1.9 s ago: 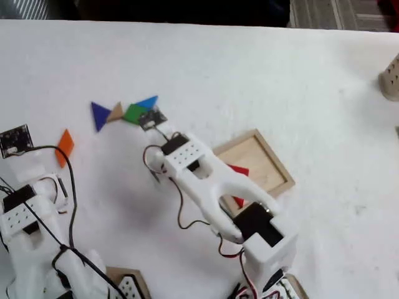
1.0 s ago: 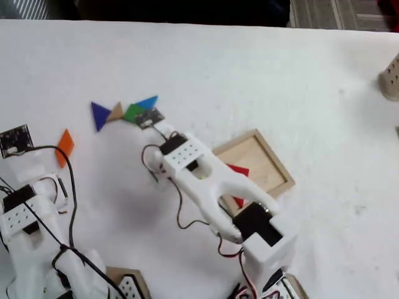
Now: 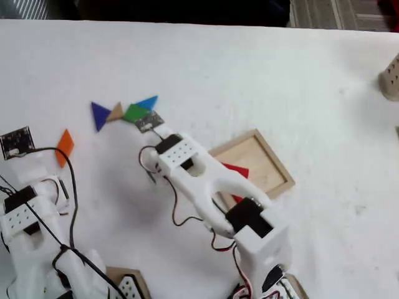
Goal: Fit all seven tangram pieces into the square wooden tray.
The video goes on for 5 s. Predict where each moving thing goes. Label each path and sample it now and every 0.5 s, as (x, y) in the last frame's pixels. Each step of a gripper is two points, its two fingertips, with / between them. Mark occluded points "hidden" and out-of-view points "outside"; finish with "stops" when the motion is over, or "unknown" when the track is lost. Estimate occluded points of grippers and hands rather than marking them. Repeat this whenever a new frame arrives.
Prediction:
large yellow triangle: hidden (190, 175) (190, 175) (190, 175) (190, 175) (190, 175) (188, 175) (186, 174) (184, 173) (181, 172) (179, 171)
right gripper: (172, 191)/(193, 174) (168, 189)/(190, 172) (168, 192)/(190, 176) (167, 193)/(189, 175) (167, 191)/(192, 172) (168, 186)/(195, 165) (164, 186)/(192, 165) (161, 185)/(188, 166) (157, 184)/(185, 166) (155, 183)/(183, 165) (152, 183)/(180, 164)

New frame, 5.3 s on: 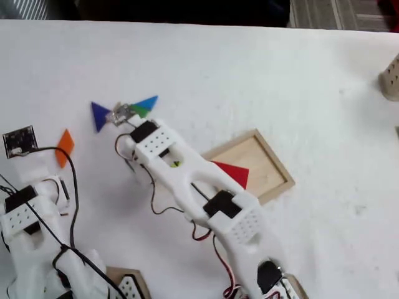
large yellow triangle: (178, 171) hidden hidden (178, 168) (183, 167) (198, 168) (217, 172) (236, 176) (241, 174) (241, 169) (242, 165)
large red triangle: (233, 179) (233, 179) (233, 179) (233, 179) (233, 179) (233, 179) (234, 179) (234, 179) (236, 178) (239, 177) (241, 176)
left gripper: (57, 192)/(65, 196) (57, 192)/(65, 196) (57, 192)/(65, 196) (57, 192)/(65, 196) (57, 192)/(65, 196) (58, 192)/(66, 196) (59, 192)/(67, 196) (61, 192)/(68, 196) (92, 187)/(99, 191) (130, 179)/(136, 184) (168, 172)/(174, 176)
right gripper: (151, 184)/(178, 164) (155, 181)/(181, 161) (160, 179)/(181, 161) (167, 172)/(182, 161) (175, 167)/(187, 160) (190, 167)/(201, 162) (210, 169)/(221, 166) (229, 172)/(240, 169) (248, 179)/(259, 178) (268, 187)/(277, 188) (287, 196)/(296, 198)

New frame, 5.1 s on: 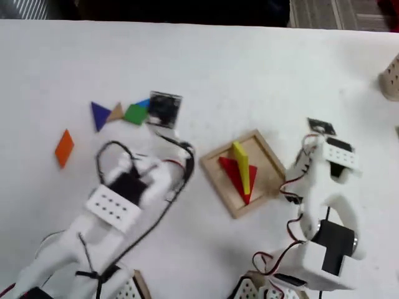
large yellow triangle: (242, 164) (249, 164) (261, 162) (261, 162) (260, 163) (258, 166) (257, 167) stops
large red triangle: (241, 176) (241, 177) (241, 177) (241, 177) (239, 179) (233, 185) (231, 187) stops
left gripper: (176, 171)/(181, 175) (212, 171)/(217, 176) (240, 174)/(245, 179) (238, 179)/(243, 183) (228, 173)/(233, 177) (226, 175)/(231, 180) (224, 181)/(229, 185) (223, 188)/(228, 192) (216, 186)/(221, 191) (207, 179)/(212, 183) (198, 172)/(202, 176)
right gripper: (291, 197)/(299, 200) (301, 197)/(308, 200) (307, 196)/(314, 200) (307, 196)/(314, 200) (307, 197)/(313, 200) (306, 198)/(313, 201) (303, 197)/(311, 201) (299, 196)/(306, 199) (283, 191)/(290, 193) (259, 182)/(267, 183) (235, 174)/(243, 173)

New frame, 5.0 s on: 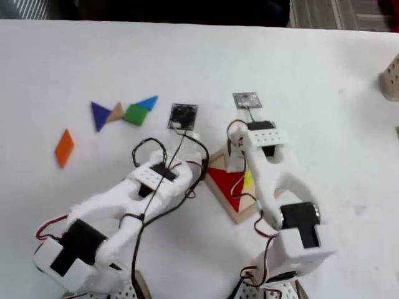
large yellow triangle: (254, 167) (252, 177) (251, 186) (251, 186) (250, 184) (251, 184) (251, 185) (251, 187) (255, 191) (246, 184) (238, 177)
large red triangle: (229, 184) (229, 198) (229, 208) (228, 208) (228, 208) (230, 208) (231, 207) (228, 206) (229, 206) (228, 204) (227, 202)
square wooden tray: (243, 178) (240, 188) (239, 197) (239, 196) (239, 195) (239, 195) (240, 195) (240, 195) (239, 194) (237, 191) (234, 187)
left gripper: (198, 172)/(202, 176) (198, 172)/(202, 176) (198, 172)/(202, 176) (201, 172)/(205, 177) (209, 173)/(213, 178) (219, 176)/(222, 180) (228, 178)/(230, 183) stops
right gripper: (235, 174)/(243, 173) (231, 185)/(238, 183) (229, 197)/(236, 195) (239, 203)/(247, 201) (245, 195)/(253, 194) (242, 187)/(250, 186) (240, 179)/(247, 178) (238, 180)/(246, 178) (239, 189)/(247, 187) (237, 180)/(244, 180) (234, 171)/(241, 172)

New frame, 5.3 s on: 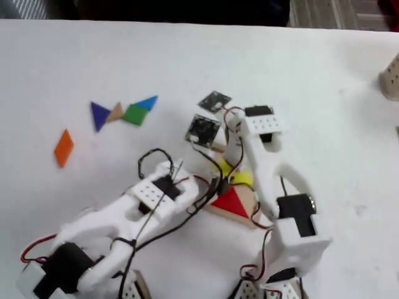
large yellow triangle: (233, 173) (233, 173) (233, 173) (233, 173) (232, 172) (226, 167) (220, 163) stops
left gripper: (229, 178)/(231, 183) (224, 176)/(227, 181) (221, 172)/(224, 177) (222, 175)/(224, 180) (221, 180)/(223, 185) (222, 185)/(225, 190) (222, 186)/(225, 191) (221, 179)/(223, 184) (219, 158)/(221, 163) stops
right gripper: (232, 166)/(239, 168) (244, 190)/(251, 189) (249, 199)/(257, 198) (250, 193)/(258, 192) (247, 197)/(255, 195) (245, 178)/(253, 177) (245, 164)/(252, 163) (243, 165)/(251, 163) (243, 166)/(250, 165) (242, 167)/(250, 166) (240, 195)/(247, 194)

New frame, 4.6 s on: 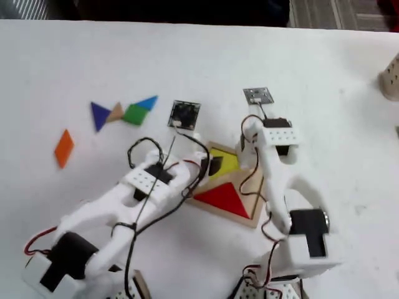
large yellow triangle: (219, 163) (221, 164) (221, 164) (220, 162) (220, 169) (220, 176) (220, 178) (219, 180) (218, 181) stops
left gripper: (219, 158)/(221, 163) (219, 158)/(221, 163) (219, 158)/(221, 163) (219, 158)/(222, 163) (219, 158)/(222, 163) (218, 158)/(221, 163) (217, 158)/(219, 163) (214, 158)/(216, 162) (208, 157)/(211, 162) (203, 157)/(206, 162) (200, 157)/(203, 162)
right gripper: (242, 168)/(249, 166) (239, 202)/(247, 201) (239, 196)/(247, 194) (240, 168)/(247, 168) (236, 161)/(243, 160) (236, 167)/(244, 165) (241, 172)/(249, 171) (242, 175)/(250, 174) (236, 175)/(244, 173) (230, 174)/(238, 172) (227, 174)/(234, 172)

